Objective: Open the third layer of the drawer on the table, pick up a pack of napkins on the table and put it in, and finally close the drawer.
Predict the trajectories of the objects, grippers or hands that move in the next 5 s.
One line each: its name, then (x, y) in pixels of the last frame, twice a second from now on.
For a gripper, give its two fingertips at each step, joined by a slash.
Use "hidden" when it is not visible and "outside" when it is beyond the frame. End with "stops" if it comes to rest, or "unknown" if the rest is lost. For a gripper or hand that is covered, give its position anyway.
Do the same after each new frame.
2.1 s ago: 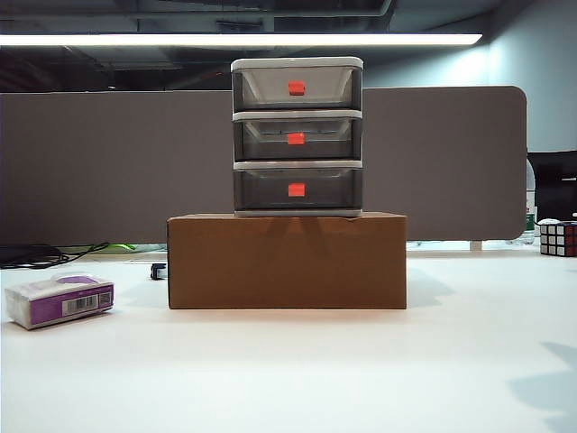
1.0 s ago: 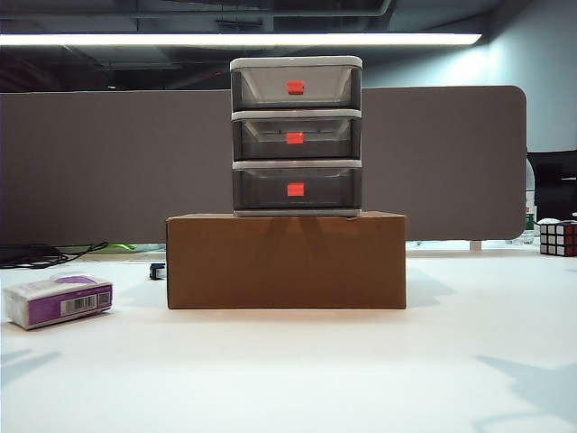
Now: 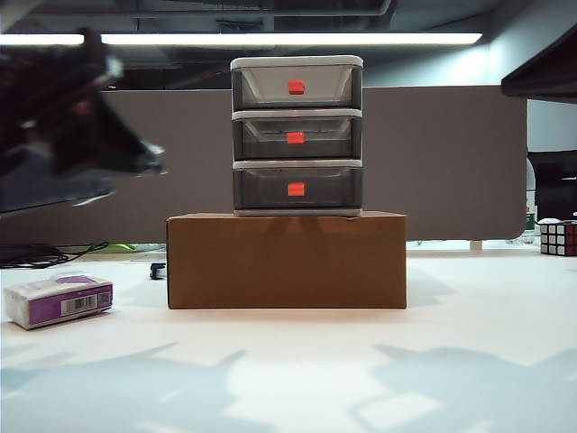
robot's left gripper: (118, 183)/(166, 163) (240, 179)/(288, 163) (258, 173)/(305, 163) (275, 195)/(323, 187) (274, 191)/(319, 182) (277, 196)/(318, 188) (287, 194)/(326, 185) (286, 189)/(325, 184) (286, 190)/(309, 187) (288, 191)/(295, 191) (288, 193)/(292, 193)
robot's right gripper: (505, 94)/(505, 94) (471, 73)/(471, 73) (469, 74)/(469, 74) (469, 75)/(469, 75) (438, 94)/(438, 94) (376, 83)/(376, 83) (352, 83)/(352, 83) (351, 82)/(351, 82) (351, 82)/(351, 82) (346, 78)/(346, 78) (318, 76)/(318, 76)

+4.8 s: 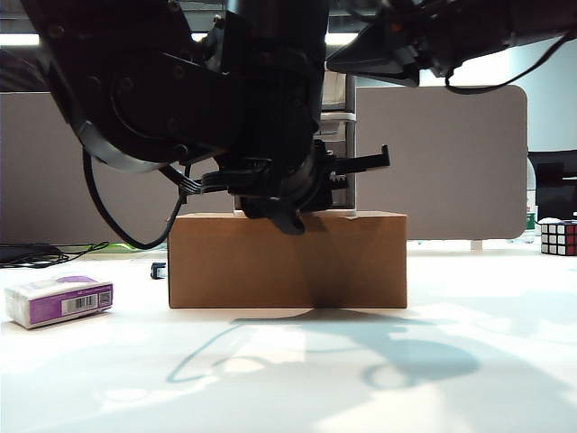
robot's left gripper: (290, 193)/(293, 193) (286, 198)/(290, 198) (294, 222)/(297, 222) (286, 215)/(310, 212) (283, 210)/(310, 205) (275, 199)/(302, 196) (269, 195)/(296, 192) (274, 194)/(298, 191) (278, 192)/(301, 189) (287, 191)/(294, 190) (291, 190)/(295, 190)
robot's right gripper: (327, 71)/(327, 71) (315, 90)/(315, 90) (316, 90)/(316, 90) (316, 91)/(316, 91) (316, 92)/(316, 92) (316, 92)/(316, 92) (317, 98)/(317, 98) stops

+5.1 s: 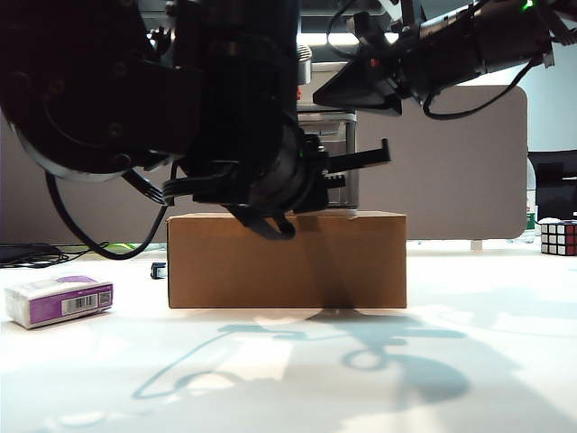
purple and white napkin pack: (59, 301) (59, 301) (59, 301) (59, 301) (59, 301) (59, 301) (59, 301) (59, 301) (59, 290) (59, 232) (141, 104)
robot's left gripper: (293, 190)/(297, 190) (306, 191)/(310, 191) (297, 189)/(302, 189) (263, 187)/(349, 192) (110, 131)/(149, 135) (9, 199)/(34, 197) (31, 248)/(74, 266) (43, 299)/(82, 322) (67, 306)/(90, 319) (65, 276)/(78, 281) (146, 91)/(155, 88)
robot's right gripper: (316, 105)/(316, 105) (317, 106)/(317, 106) (317, 106)/(317, 106) (317, 107)/(317, 107) (316, 121)/(316, 121) (316, 122)/(316, 122) (317, 128)/(317, 128) (317, 133)/(317, 133) (318, 135)/(318, 135) (318, 135)/(318, 135) (319, 112)/(319, 112)

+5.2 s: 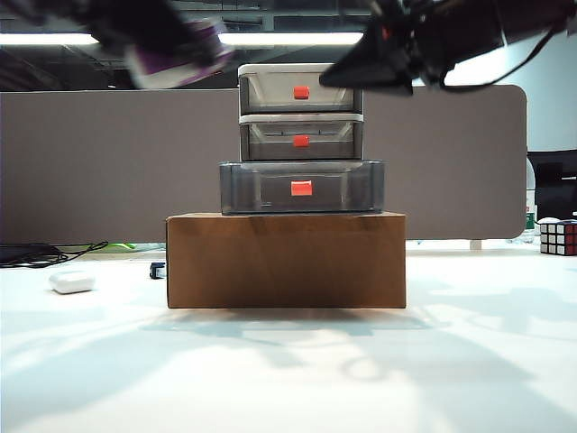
purple and white napkin pack: (178, 55) (267, 93) (297, 118) (303, 156) (307, 174) (307, 189) (308, 189) (305, 189) stops
robot's left gripper: (207, 65)/(215, 60) (289, 112)/(302, 109) (316, 122)/(331, 118) (314, 165)/(328, 162) (301, 174)/(337, 166) (261, 98)/(279, 77) (246, 178)/(247, 176) (268, 205)/(269, 204) (280, 207)/(281, 207) (279, 185)/(280, 185) (281, 185)/(282, 185)
robot's right gripper: (321, 88)/(321, 88) (330, 30)/(330, 30) (334, 19)/(334, 19) (334, 20)/(334, 20) (334, 20)/(334, 20) (334, 13)/(334, 13) (309, 18)/(309, 18) (291, 63)/(291, 63) (296, 70)/(296, 70) stops

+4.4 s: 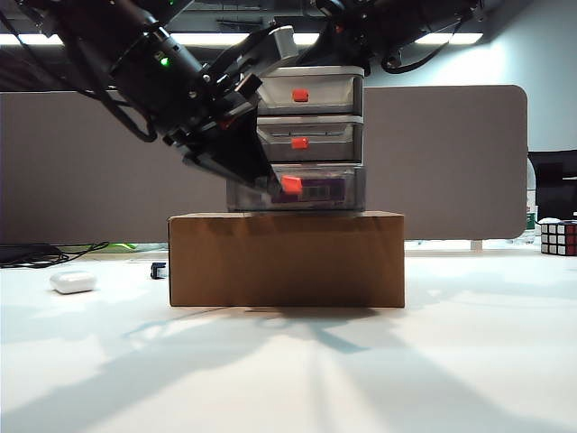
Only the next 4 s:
robot's left gripper: (279, 191)/(280, 191) (281, 179)/(283, 180) (272, 177)/(273, 178) (187, 49)/(188, 49) (43, 93)/(45, 92) (3, 109)/(5, 108) outside outside outside
robot's right gripper: (296, 71)/(296, 71) (296, 72)/(296, 72) (297, 75)/(297, 75) outside outside (544, 53)/(544, 53) (569, 144)/(569, 144) outside outside

